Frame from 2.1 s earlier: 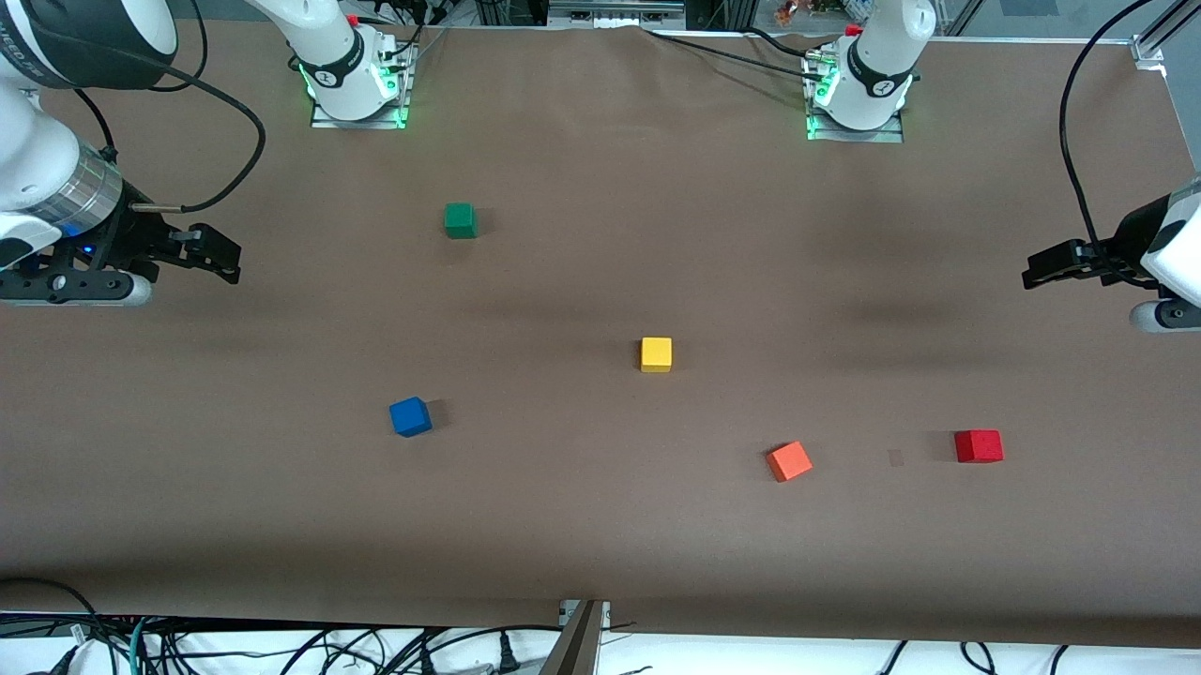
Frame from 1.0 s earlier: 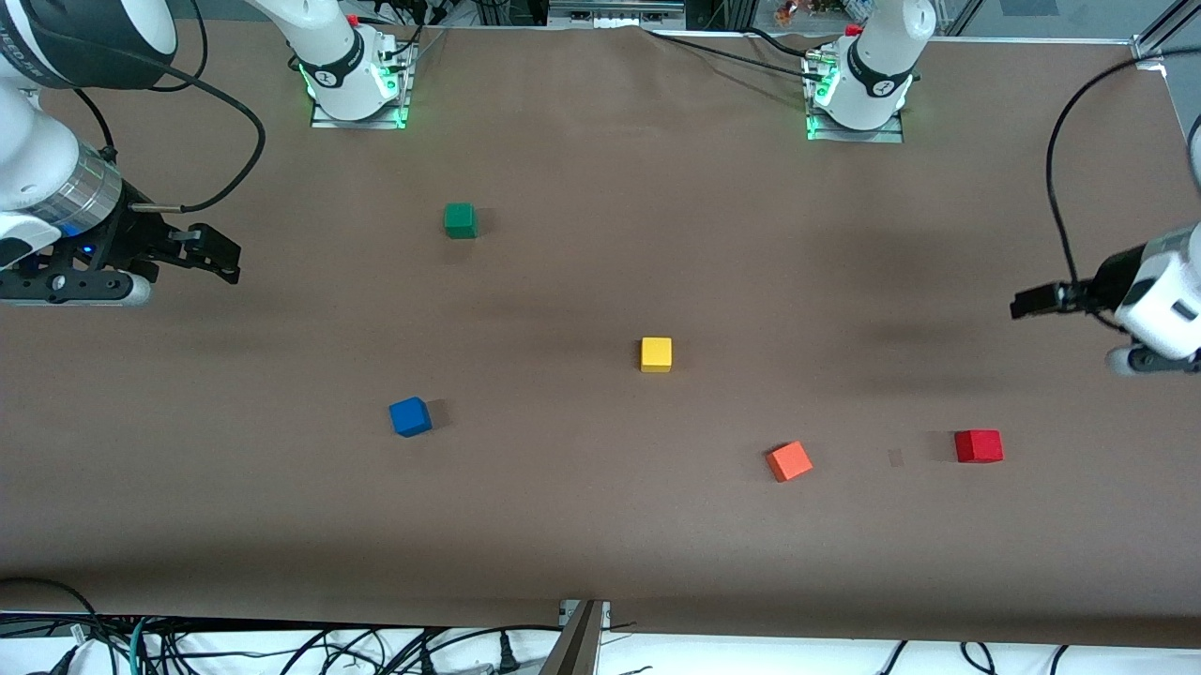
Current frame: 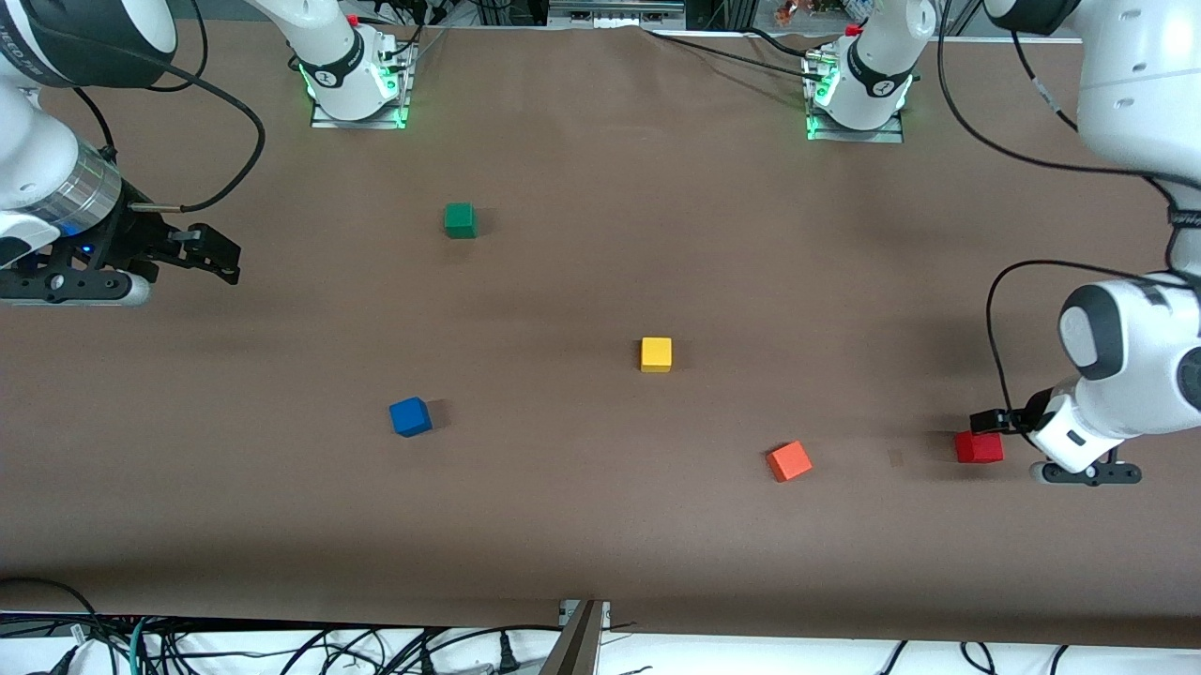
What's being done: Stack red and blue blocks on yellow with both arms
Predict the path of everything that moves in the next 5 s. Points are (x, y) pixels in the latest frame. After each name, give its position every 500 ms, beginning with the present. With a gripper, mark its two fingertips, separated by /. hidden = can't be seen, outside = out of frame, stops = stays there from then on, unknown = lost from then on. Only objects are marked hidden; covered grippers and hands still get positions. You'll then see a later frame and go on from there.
red block: (978, 446) (976, 447) (975, 448) (963, 446) (890, 434) (754, 390) hidden (660, 342) stops
blue block: (409, 416) (409, 416) (409, 416) (409, 416) (409, 416) (409, 416) (408, 415) (393, 404) (393, 396) (424, 399) (456, 398)
robot's left gripper: (976, 430)/(1031, 430) (964, 443)/(1016, 444) (964, 446)/(1011, 447) (960, 452)/(989, 452) (892, 438)/(923, 440) (735, 386)/(767, 392) (658, 336)/(688, 342) (640, 322)/(670, 328) (643, 333)/(672, 338) stops
robot's right gripper: (158, 277)/(232, 279) (156, 279)/(231, 280) (182, 289)/(254, 290) (280, 337)/(340, 333) (351, 403)/(404, 393) (382, 419)/(431, 404) (392, 421)/(420, 413) (375, 413)/(404, 406) (373, 398)/(407, 394) (412, 400)/(446, 399) (439, 397)/(474, 397)

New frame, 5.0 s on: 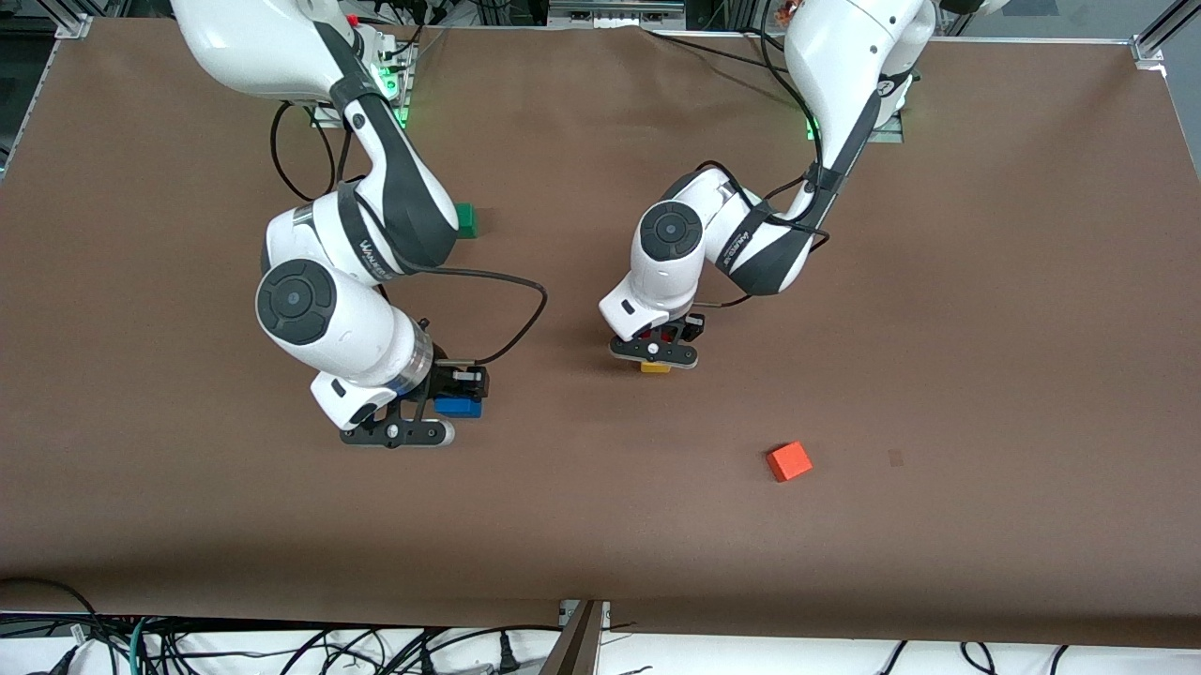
blue block: (458, 398) (480, 395) (490, 391) (518, 377) (580, 350) (648, 325) (658, 330) stops
robot's left gripper: (639, 336)/(669, 341) (640, 338)/(670, 342) (634, 340)/(678, 344) (682, 354)/(742, 350) (866, 417)/(930, 409) (984, 369)/(1057, 366) (1043, 291)/(1118, 288) stops
robot's right gripper: (441, 396)/(475, 397) (465, 392)/(499, 394) (473, 389)/(507, 391) (498, 375)/(531, 380) (573, 342)/(604, 350) (633, 327)/(664, 333) (645, 323)/(676, 328) (642, 326)/(673, 330) (642, 327)/(673, 331) (645, 328)/(676, 332) (633, 324)/(686, 331)

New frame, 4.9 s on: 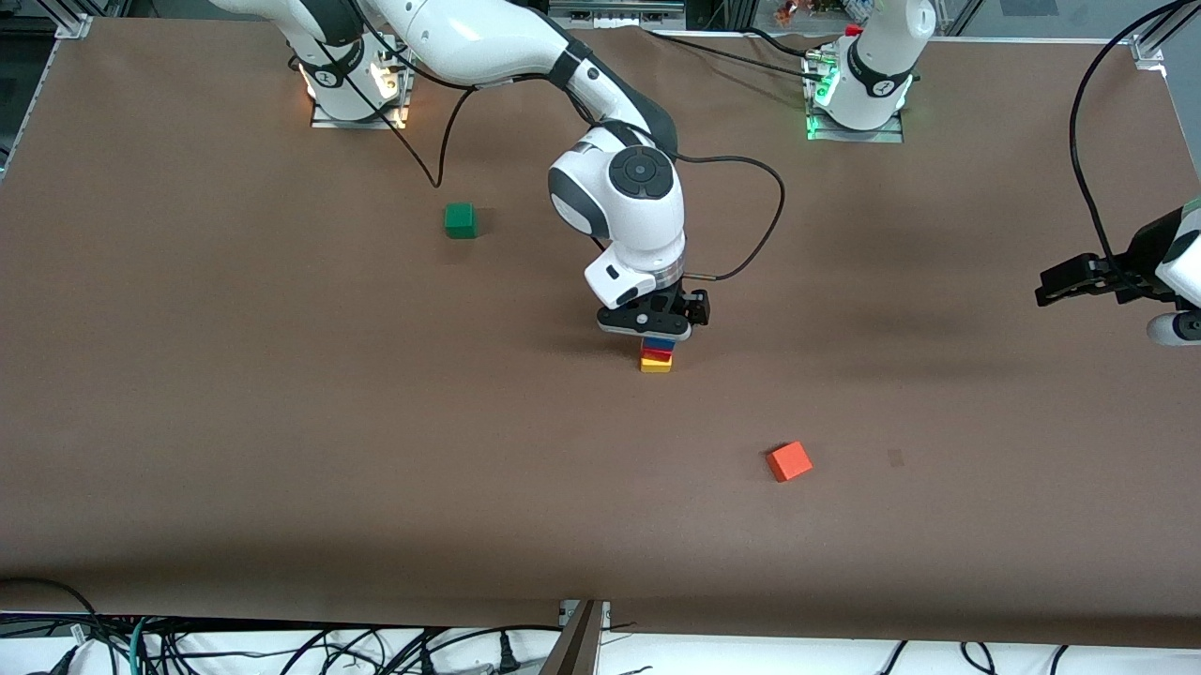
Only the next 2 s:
robot's right gripper: (634, 324)/(687, 331) (587, 336)/(641, 351) (417, 335)/(478, 355) (279, 287)/(343, 301) (182, 236)/(250, 243)

